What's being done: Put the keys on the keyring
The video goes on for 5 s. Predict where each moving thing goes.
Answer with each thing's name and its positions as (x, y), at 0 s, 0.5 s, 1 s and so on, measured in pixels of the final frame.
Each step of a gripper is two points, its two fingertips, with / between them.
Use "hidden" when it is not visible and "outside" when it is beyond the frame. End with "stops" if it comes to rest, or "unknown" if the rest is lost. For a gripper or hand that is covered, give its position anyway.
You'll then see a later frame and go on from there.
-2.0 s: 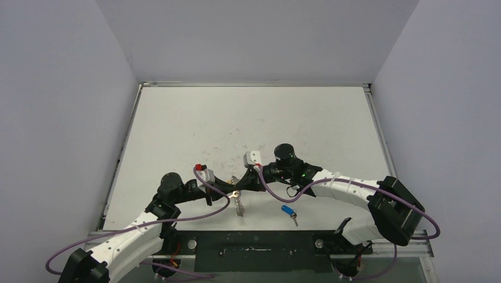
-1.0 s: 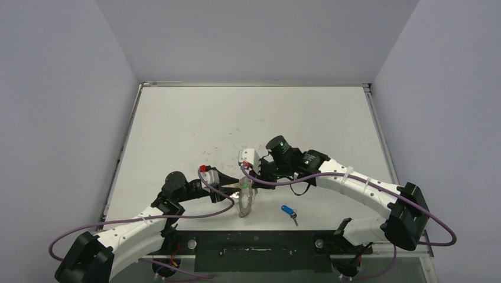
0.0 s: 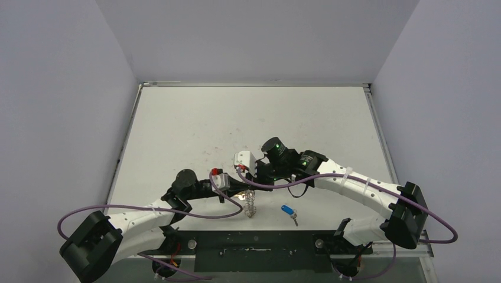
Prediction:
robot's right gripper: (249, 188)/(249, 186) (247, 186)/(248, 181) (253, 188)/(254, 175) (247, 187)/(247, 176) (245, 186)/(245, 183) (246, 185)/(246, 183) (251, 187)/(251, 185) (254, 182)/(254, 181) (261, 183)/(261, 181) (260, 188)/(260, 187) (257, 189)/(257, 187)

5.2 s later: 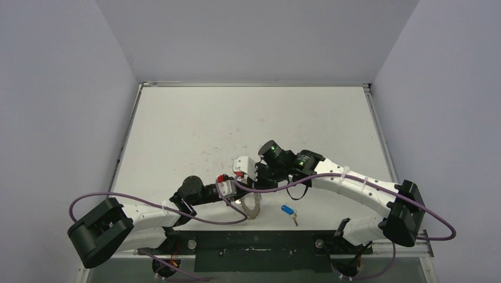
robot's left gripper: (255, 186)/(255, 188) (253, 181)/(254, 186) (254, 183)/(255, 185) (252, 184)/(253, 186) (250, 186)/(250, 188) (250, 186)/(250, 188) (249, 185)/(249, 187) (243, 178)/(245, 185) (241, 182)/(244, 191) (243, 185)/(245, 192) (245, 188)/(246, 193)
robot's right gripper: (256, 189)/(256, 187) (256, 189)/(256, 187) (255, 188)/(255, 186) (260, 187)/(261, 174) (257, 191)/(256, 179) (251, 189)/(250, 181) (249, 188)/(249, 186) (250, 187)/(250, 185) (250, 187)/(250, 185) (247, 190)/(247, 188) (246, 190)/(246, 189)

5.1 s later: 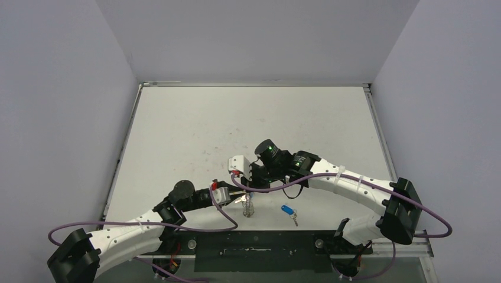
robot's left gripper: (245, 188)/(246, 193) (245, 189)/(245, 191) (243, 187)/(244, 189) (242, 187)/(243, 189) (243, 187)/(243, 189) (242, 184)/(244, 191) (238, 180)/(242, 190) (243, 183)/(245, 190) (246, 184)/(247, 188) stops
robot's right gripper: (246, 191)/(246, 189) (245, 191)/(245, 189) (246, 194)/(246, 185) (250, 191)/(249, 182) (244, 189)/(243, 182) (245, 190)/(245, 188) (248, 189)/(248, 187) (249, 186)/(249, 185) (249, 189)/(249, 187) (249, 189)/(249, 188) (249, 191)/(249, 179)

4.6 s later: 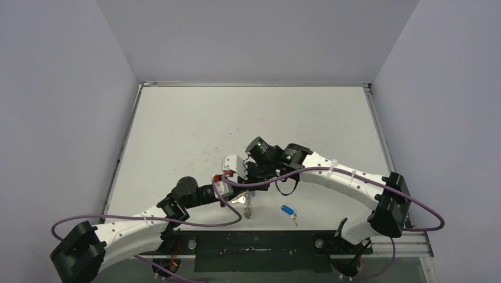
robot's right gripper: (249, 189)/(249, 188) (253, 186)/(254, 174) (256, 191)/(255, 181) (249, 187)/(248, 181) (249, 186)/(249, 185) (251, 189)/(251, 187) (252, 191)/(250, 179) (249, 187)/(249, 185) stops

